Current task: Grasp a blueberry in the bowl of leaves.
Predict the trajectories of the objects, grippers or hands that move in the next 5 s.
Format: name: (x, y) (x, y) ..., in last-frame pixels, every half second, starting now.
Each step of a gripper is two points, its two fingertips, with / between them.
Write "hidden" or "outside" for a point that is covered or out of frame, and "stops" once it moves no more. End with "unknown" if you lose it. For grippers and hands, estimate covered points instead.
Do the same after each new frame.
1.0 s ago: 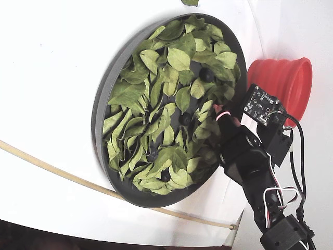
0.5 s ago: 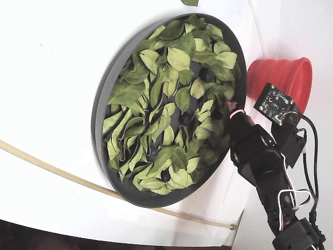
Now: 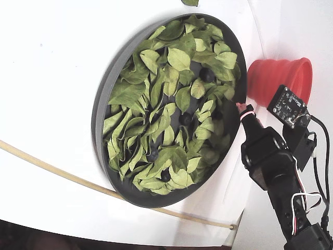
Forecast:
gripper: (253, 118)/(248, 112) (251, 128)/(247, 123) (245, 128)/(241, 122) (237, 127)/(234, 122) (231, 125)/(228, 120) (228, 123)/(225, 118) (224, 121)/(221, 116) (223, 117)/(220, 113) (222, 114)/(219, 110) (215, 115)/(214, 113) (212, 117)/(212, 117)

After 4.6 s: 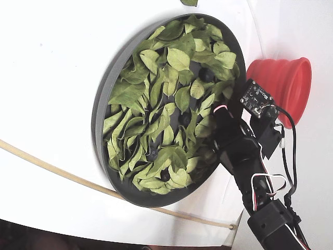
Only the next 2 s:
gripper: (214, 115)/(213, 114) (214, 116)/(214, 116) (219, 116)/(219, 116) (222, 115)/(222, 115) (238, 114)/(238, 114)

